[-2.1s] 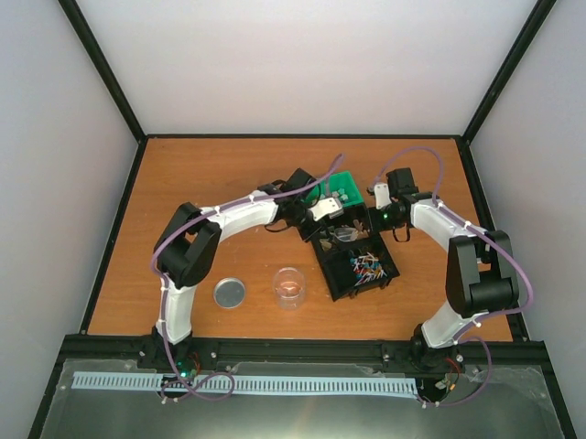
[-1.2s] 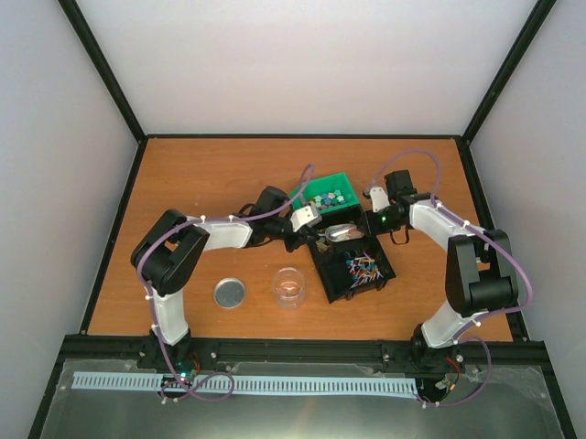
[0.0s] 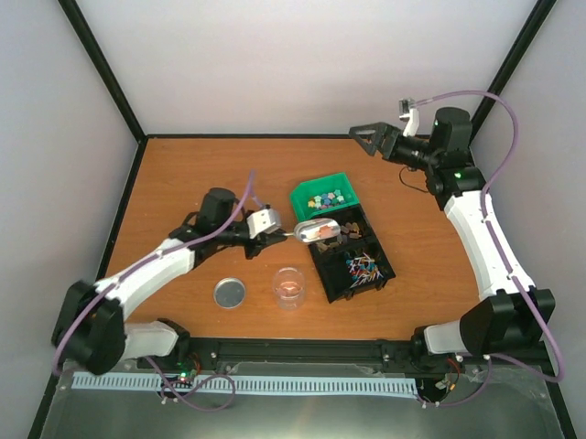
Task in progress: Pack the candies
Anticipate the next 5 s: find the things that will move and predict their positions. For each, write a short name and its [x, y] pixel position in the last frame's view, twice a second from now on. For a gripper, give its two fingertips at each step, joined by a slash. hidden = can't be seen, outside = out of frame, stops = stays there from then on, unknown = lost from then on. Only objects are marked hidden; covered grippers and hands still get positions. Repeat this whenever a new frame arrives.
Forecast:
metal scoop: [306, 232] [276, 261] [260, 285] [254, 287] [248, 283] [247, 281] [249, 277] [253, 269] [257, 253] [274, 227] [301, 220]
robot's left gripper: [285, 234]/[286, 237] [250, 260]/[250, 264] [236, 288]/[236, 292] [229, 284]/[229, 288] [225, 282]/[225, 286] [224, 277]/[224, 280] [230, 271]/[230, 274] [233, 266]/[233, 269] [233, 256]/[234, 260] [255, 212]/[256, 215] [299, 214]/[300, 217]
robot's right gripper: [350, 131]/[368, 138] [311, 89]/[322, 110] [274, 78]/[286, 99] [274, 78]/[286, 100] [274, 82]/[284, 105] [275, 81]/[286, 105] [280, 78]/[290, 102] [286, 75]/[296, 98] [322, 117]/[338, 129] [354, 187]/[377, 181] [368, 214]/[382, 210]

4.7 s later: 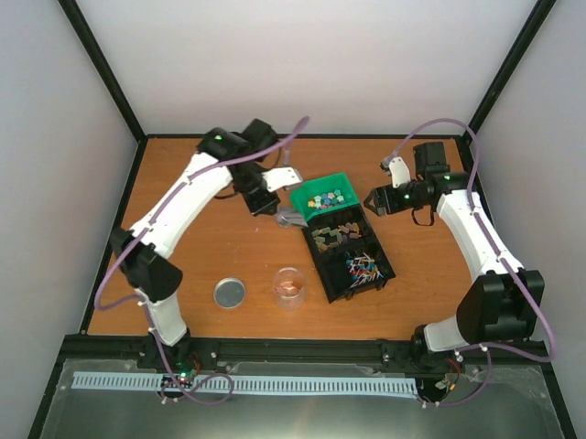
metal scoop: [286, 216] [309, 222] [315, 228] [326, 226] [327, 226] [330, 225] [335, 223] [336, 223] [335, 224] [329, 225] [326, 221]
robot's left gripper: [272, 210]/[274, 213] [301, 215]/[302, 218] [309, 220]/[309, 223] [321, 219]/[322, 222] [322, 220]/[323, 222] [323, 220]/[324, 222] [331, 220]/[332, 222] [327, 224]/[328, 226] [324, 226]/[325, 228] [314, 226]/[315, 229] [309, 225]/[311, 227]
robot's right gripper: [366, 204]/[386, 198] [365, 219]/[377, 216] [362, 225]/[370, 225] [364, 228]/[366, 228] [365, 227]/[367, 227] [364, 226]/[366, 226] [363, 226]/[365, 226] [368, 223]/[370, 222] stops

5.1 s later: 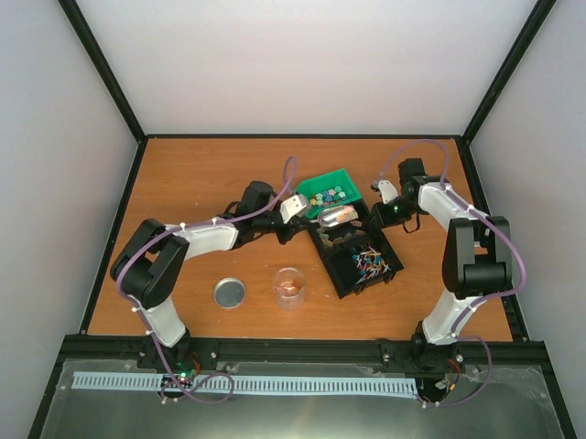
metal scoop: [327, 219] [312, 214] [275, 249] [262, 288] [256, 302] [255, 292] [253, 278] [251, 276] [252, 279] [254, 277] [257, 272]
robot's left gripper: [310, 221]/[311, 223] [292, 218]/[293, 221] [251, 251]/[252, 255] [235, 295]/[236, 299] [233, 302]/[232, 306] [230, 292]/[231, 296] [231, 277]/[232, 280] [230, 273]/[231, 276] [234, 274]/[235, 277] [237, 268]/[238, 271] [238, 266]/[238, 269]
robot's right gripper: [369, 224]/[376, 222] [371, 190]/[396, 185] [334, 110]/[350, 112] [241, 83]/[253, 98] [224, 75]/[236, 100] [229, 72]/[240, 98] [235, 69]/[245, 96] [238, 72]/[248, 99] [248, 70]/[258, 98] [263, 68]/[271, 97] [280, 87]/[289, 116]

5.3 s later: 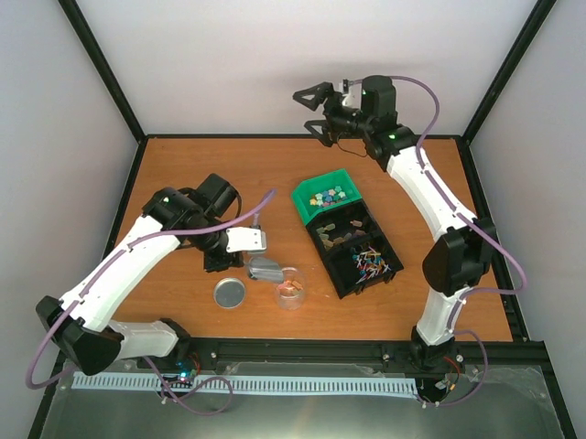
metal scoop: [258, 268] [272, 245] [281, 214] [284, 191] [289, 193] [287, 202] [285, 211] [286, 208] [295, 203] [302, 199] [302, 204]
green and black candy bins: [347, 233] [347, 233] [347, 233] [347, 233] [344, 235] [337, 238] [329, 242] [328, 242] [328, 242] [329, 241] [339, 241]
robot's left gripper: [241, 261]/[241, 265] [255, 242]/[256, 245] [263, 213]/[264, 216] [270, 191]/[272, 193] [284, 192]/[286, 195] [275, 198]/[276, 201] [277, 204]/[278, 207] [278, 204]/[279, 207] [281, 204]/[283, 207] [292, 204]/[294, 206] [293, 208]/[295, 210]
robot's right gripper: [295, 96]/[305, 124] [331, 127]/[351, 143] [370, 185]/[398, 181] [367, 213]/[382, 206] [358, 215]/[367, 210] [350, 222]/[356, 218] [344, 223]/[350, 219] [345, 224]/[350, 221] [346, 228]/[350, 225] [348, 227]/[352, 224] [357, 225]/[361, 223]

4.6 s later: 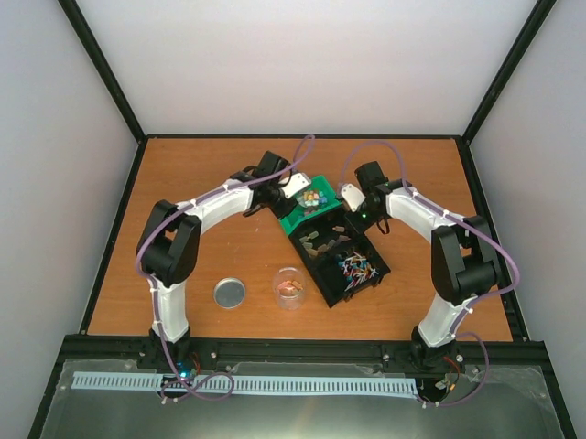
metal scoop: [301, 199] [302, 206] [302, 212] [305, 207] [306, 196] [284, 191] [265, 215] [258, 250] [252, 271] [246, 278] [250, 279]
green and black candy bins: [331, 241] [341, 241] [351, 241] stops
robot's left gripper: [292, 204]/[294, 207] [292, 210]/[293, 212] [289, 215]/[291, 217] [291, 209]/[292, 212] [288, 202]/[289, 205] [264, 196]/[266, 199] [241, 219]/[242, 222] [234, 255]/[235, 259] [229, 277]/[229, 281] [224, 277]/[224, 280] [228, 275]/[228, 278]
robot's right gripper: [349, 227]/[353, 224] [360, 225]/[364, 222] [371, 224]/[376, 220] [374, 221]/[385, 213] [376, 215]/[391, 205] [372, 210]/[394, 194] [370, 204]/[393, 187] [369, 198]/[393, 182] [366, 203]/[390, 188] [367, 203]/[392, 188] [367, 206]/[392, 193]

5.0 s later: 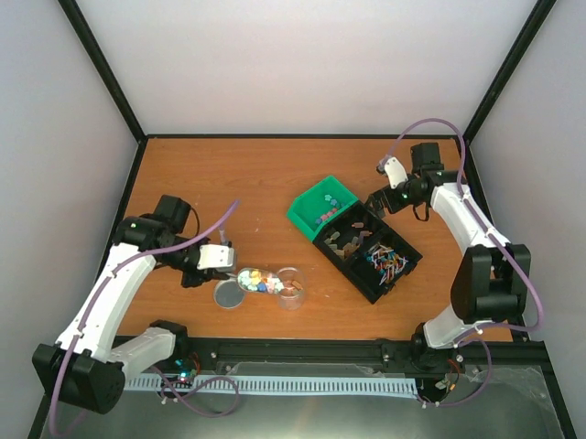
metal scoop: [250, 279] [254, 278] [257, 269] [260, 248] [272, 220] [282, 220] [283, 219] [279, 218] [287, 230] [299, 250] [303, 249]
green and black candy bins: [353, 239] [353, 239] [353, 239] [353, 239] [353, 239] [353, 239] [353, 239] [339, 229] [321, 218] stops
robot's left gripper: [228, 274]/[228, 277] [234, 272]/[234, 275] [239, 265]/[238, 268] [241, 245]/[241, 249] [254, 214]/[255, 217] [270, 216]/[271, 219] [271, 214]/[272, 217] [265, 213]/[267, 216] [275, 226]/[277, 229] [288, 244]/[289, 247] [300, 240]/[301, 243]
robot's right gripper: [367, 206]/[392, 192] [367, 205]/[392, 191] [366, 202]/[392, 190] [365, 202]/[391, 189] [367, 206]/[392, 192] [387, 228]/[409, 212] [386, 243]/[400, 235] [370, 231]/[377, 228] [349, 221]/[356, 220] [348, 222]/[357, 220] [350, 227]/[359, 225]

